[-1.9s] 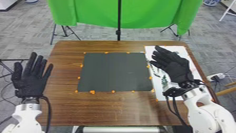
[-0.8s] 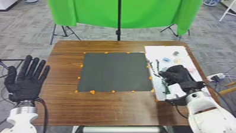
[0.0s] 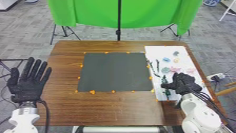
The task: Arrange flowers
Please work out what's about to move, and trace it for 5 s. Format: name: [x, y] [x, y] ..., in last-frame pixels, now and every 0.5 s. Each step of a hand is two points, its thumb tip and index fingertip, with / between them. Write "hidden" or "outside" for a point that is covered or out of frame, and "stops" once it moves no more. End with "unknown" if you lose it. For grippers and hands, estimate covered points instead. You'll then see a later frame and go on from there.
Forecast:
leafy green sprig: [166, 87] [166, 87] [166, 86] [164, 80] [136, 77] [115, 76] [104, 77] [101, 78] [99, 79] [96, 80] [95, 81]
left hand: [14, 69]/[31, 58] [15, 72]/[32, 62] [16, 72]/[33, 63] [8, 78]/[24, 67] [10, 78]/[26, 68] [18, 73]/[33, 65] [23, 69]/[38, 62] [23, 69]/[38, 62] [27, 70]/[41, 63] [30, 71]/[44, 63] [19, 75]/[35, 66]
right hand: [162, 86]/[174, 76] [163, 89]/[166, 79] [164, 86]/[167, 78] [162, 74]/[167, 70] [135, 70]/[139, 66] [115, 70]/[119, 66] [106, 72]/[110, 69] [102, 76]/[107, 72] [98, 82]/[103, 76] [95, 87]/[99, 79] [137, 70]/[144, 65]

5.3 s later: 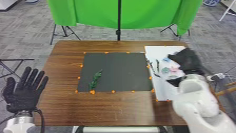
branched sprig with olive tufts: hidden [194, 89] [194, 89] [189, 84] [181, 74] [147, 70] [119, 74] [112, 79] stops
left hand: [11, 78]/[28, 68] [9, 79]/[27, 69] [12, 79]/[28, 68] [14, 78]/[30, 68] [15, 78]/[30, 68] [15, 74]/[31, 65] [24, 65]/[39, 57] [32, 63]/[47, 55] [33, 64]/[47, 56] [32, 66]/[46, 58] [27, 69]/[41, 60]
right hand: [169, 56]/[178, 53] [199, 76]/[212, 70] [194, 87]/[202, 81] [189, 85]/[195, 80] [183, 75]/[188, 69] [149, 70]/[152, 65] [119, 72]/[123, 68] [110, 78]/[114, 73] [110, 80]/[114, 74] [105, 79]/[111, 70] [111, 80]/[118, 71]

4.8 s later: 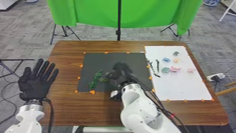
dark forked stem: [154, 68] [154, 68] [154, 68] [154, 68] [154, 68] [154, 68] [153, 68] [149, 71] [145, 78] [140, 81] [136, 82]
left hand: [28, 68]/[41, 60] [27, 69]/[40, 61] [31, 70]/[45, 62] [33, 72]/[46, 64] [35, 72]/[49, 65] [38, 73]/[51, 66] [40, 72]/[51, 66] [37, 75]/[48, 68] [34, 78]/[45, 72] [35, 79]/[46, 73] [37, 79]/[48, 73]
right hand: [107, 76]/[114, 67] [117, 85]/[124, 78] [110, 89]/[116, 79] [122, 75]/[130, 66] [141, 58]/[151, 49] [146, 63]/[153, 53] [149, 67]/[153, 58] [148, 69]/[151, 60] [146, 76]/[148, 66] [139, 78]/[142, 69] [135, 79]/[138, 70]

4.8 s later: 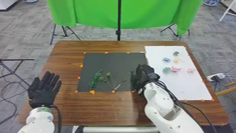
dark forked stem: [136, 81] [135, 82] [133, 82] [132, 82] stops
round pale teal flower: [167, 70] [167, 70] [167, 70] [167, 70] [167, 70] [167, 70] [167, 70] hidden hidden [93, 69] [91, 72]
left hand: [37, 78]/[48, 72] [37, 79]/[47, 74] [36, 80]/[46, 74] [36, 80]/[46, 74] [34, 80]/[45, 74] [32, 76]/[44, 69] [34, 74]/[46, 67] [35, 75]/[47, 67] [32, 76]/[45, 68] [28, 76]/[42, 67] [30, 74]/[44, 66]
right hand: [135, 79]/[138, 69] [134, 80]/[138, 71] [133, 81]/[137, 72] [132, 81]/[137, 71] [140, 73]/[145, 64] [164, 69]/[168, 59] [164, 73]/[167, 64] [164, 70]/[167, 62] [156, 64]/[158, 57] [115, 64]/[116, 57] [90, 68]/[90, 61]

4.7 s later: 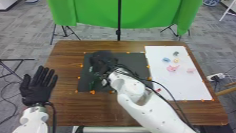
round pale teal flower: [93, 69] [89, 74] [86, 78] [84, 81] stops
large pink flower: [173, 68] [173, 68] [173, 68] [173, 68] hidden [173, 68] [173, 68] [171, 65] [164, 54] [122, 55] [99, 61]
left hand: [27, 75]/[41, 67] [32, 73]/[45, 66] [37, 71]/[49, 64] [36, 72]/[48, 65] [29, 77]/[41, 69] [26, 77]/[39, 69] [25, 77]/[38, 69] [26, 77]/[38, 69] [27, 76]/[39, 69] [33, 74]/[45, 66] [35, 70]/[47, 63]
right hand: [92, 65]/[92, 59] [88, 70]/[88, 63] [85, 75]/[85, 67] [98, 73]/[98, 64] [137, 61]/[137, 51] [166, 64]/[166, 55] [173, 69]/[175, 62] [173, 67]/[175, 60] [166, 57]/[167, 50] [125, 57]/[124, 49] [102, 61]/[99, 54]

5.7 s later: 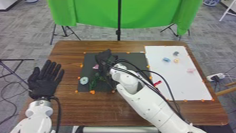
small pale pink flower: [191, 70] [191, 70] [191, 70] [191, 70] [190, 72] [178, 72] [124, 64] [93, 68] [100, 76] [102, 76] [104, 76]
left hand: [37, 68]/[49, 61] [34, 70]/[46, 62] [31, 72]/[44, 64] [29, 74]/[41, 65] [30, 74]/[42, 66] [32, 75]/[45, 67] [36, 74]/[48, 66] [42, 68]/[54, 61] [42, 67]/[55, 61] [42, 68]/[54, 61] [41, 70]/[53, 63]
right hand: [100, 67]/[97, 60] [120, 60]/[118, 50] [139, 54]/[140, 41] [187, 66]/[188, 57] [188, 75]/[188, 69] [178, 74]/[176, 68] [127, 65]/[124, 60] [93, 69]/[90, 62] [100, 78]/[96, 71] [103, 77]/[99, 70] [106, 78]/[102, 71]

